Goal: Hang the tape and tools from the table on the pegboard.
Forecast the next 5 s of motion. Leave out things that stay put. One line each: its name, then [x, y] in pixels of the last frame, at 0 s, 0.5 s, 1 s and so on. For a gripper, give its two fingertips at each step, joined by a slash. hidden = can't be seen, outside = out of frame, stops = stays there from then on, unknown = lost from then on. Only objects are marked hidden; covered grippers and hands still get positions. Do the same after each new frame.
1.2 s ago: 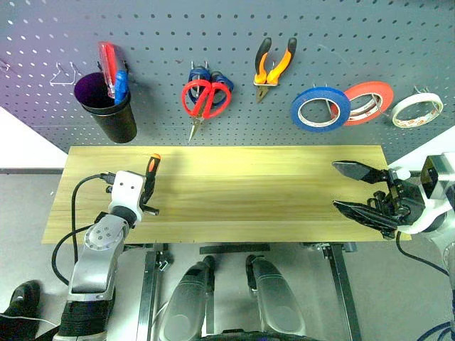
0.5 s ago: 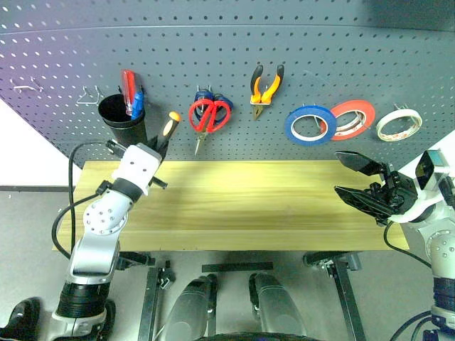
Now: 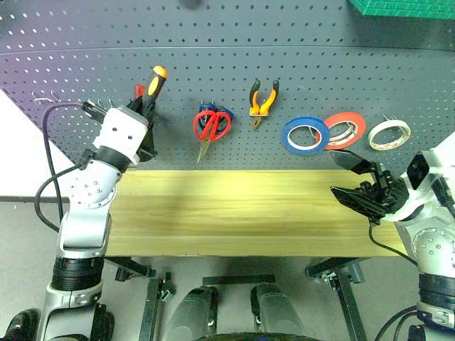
orange and black screwdriver: [149, 100] [133, 54] [139, 70] [139, 75] [132, 99] [127, 121] [130, 128] [131, 128] [132, 134] [135, 139] [133, 141]
left gripper: [141, 97]/[152, 102] [126, 48]/[138, 55] [135, 67]/[145, 72] [134, 72]/[144, 77] [119, 91]/[140, 96] [105, 104]/[139, 110] [100, 65]/[147, 81] [191, 58]/[227, 88] [220, 159]/[241, 179] [190, 173]/[212, 185] [171, 170]/[196, 179]
right gripper: [331, 188]/[328, 151] [328, 183]/[327, 148] [329, 183]/[328, 150] [331, 183]/[332, 150] [333, 181]/[334, 148] [334, 179]/[336, 147] [335, 178]/[336, 146] [329, 177]/[331, 146] [320, 178]/[329, 154] [291, 181]/[314, 169] [291, 182]/[318, 175]

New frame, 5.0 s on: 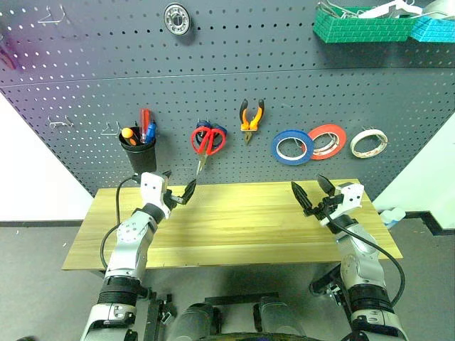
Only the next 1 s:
orange and black screwdriver: [133, 141] [127, 144] [120, 147]
left gripper: [171, 170]/[196, 179] [166, 169]/[193, 177] [165, 161]/[192, 169]

